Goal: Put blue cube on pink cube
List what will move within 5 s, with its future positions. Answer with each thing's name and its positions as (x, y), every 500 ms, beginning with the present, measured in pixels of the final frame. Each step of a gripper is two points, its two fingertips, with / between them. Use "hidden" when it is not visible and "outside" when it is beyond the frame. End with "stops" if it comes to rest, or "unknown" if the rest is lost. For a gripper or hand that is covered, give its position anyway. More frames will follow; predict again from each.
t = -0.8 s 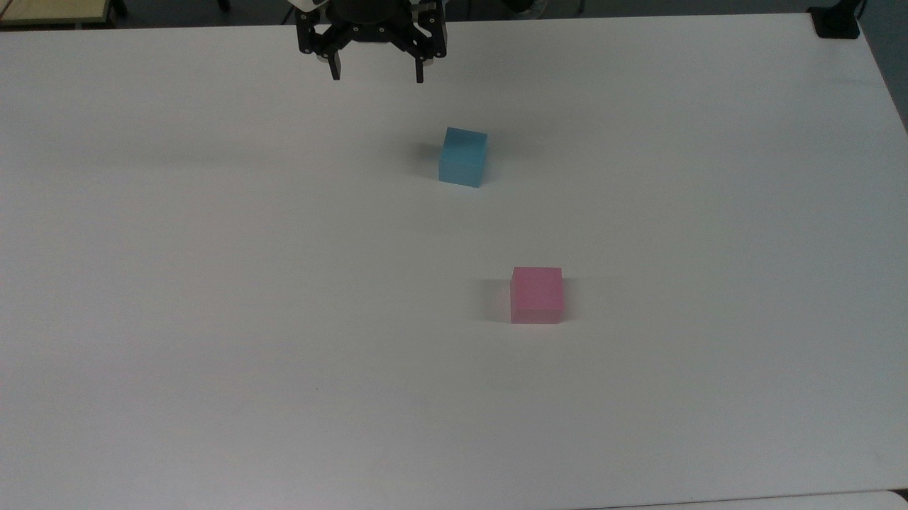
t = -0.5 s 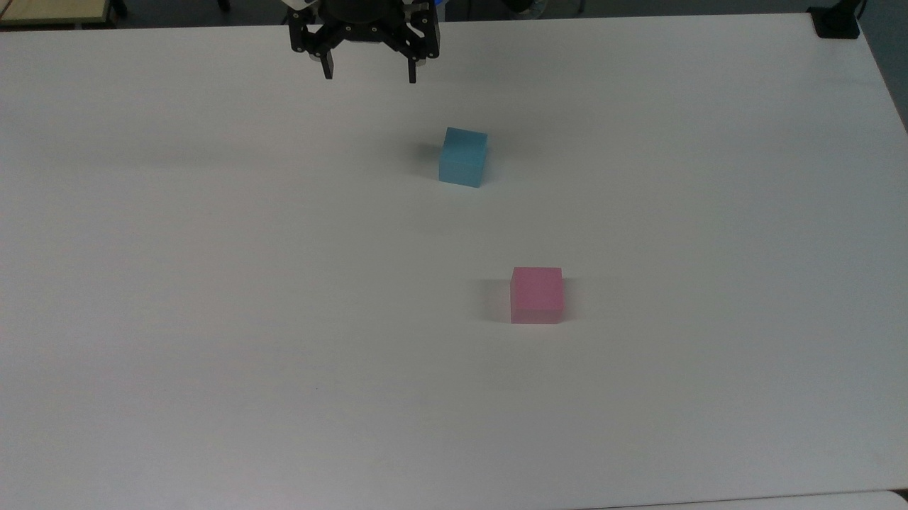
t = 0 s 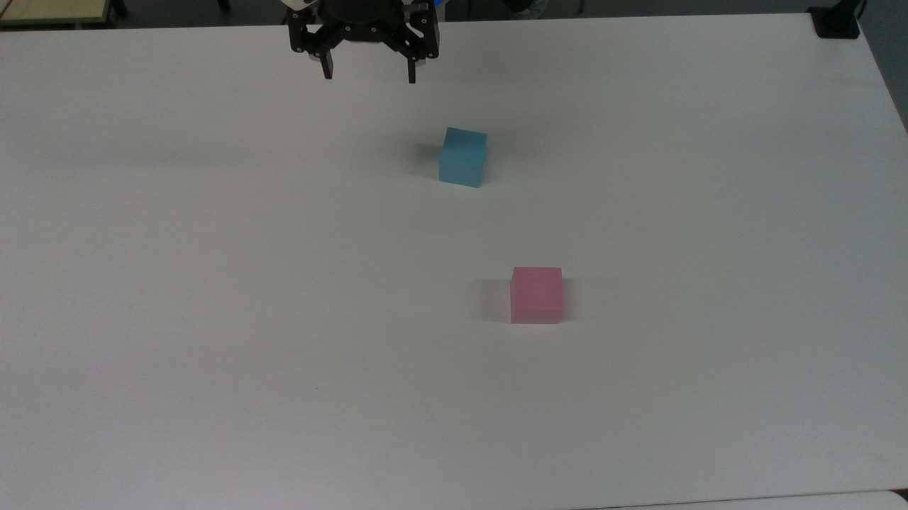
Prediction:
blue cube: (463, 157) (463, 157) (463, 157) (467, 157) (463, 156) (465, 155) (465, 154) (468, 157) (494, 152) (531, 234) (543, 267)
gripper: (333, 73)/(408, 76) (376, 93)/(446, 97) (449, 130)/(510, 137) (449, 154)/(505, 160) (450, 150)/(508, 156) (442, 133)/(500, 138) (439, 149)/(495, 153) (450, 156)/(487, 158) (470, 148)/(514, 147) (507, 232)/(553, 229) (520, 264)/(565, 262)

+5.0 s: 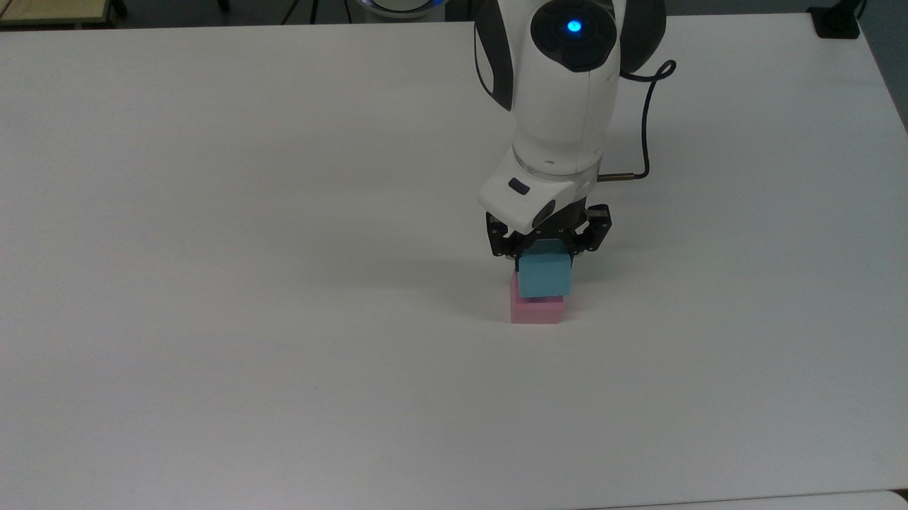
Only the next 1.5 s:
gripper: (521, 264)/(565, 262) (520, 266)/(571, 265) (512, 254)/(581, 255) (423, 106)/(498, 116)

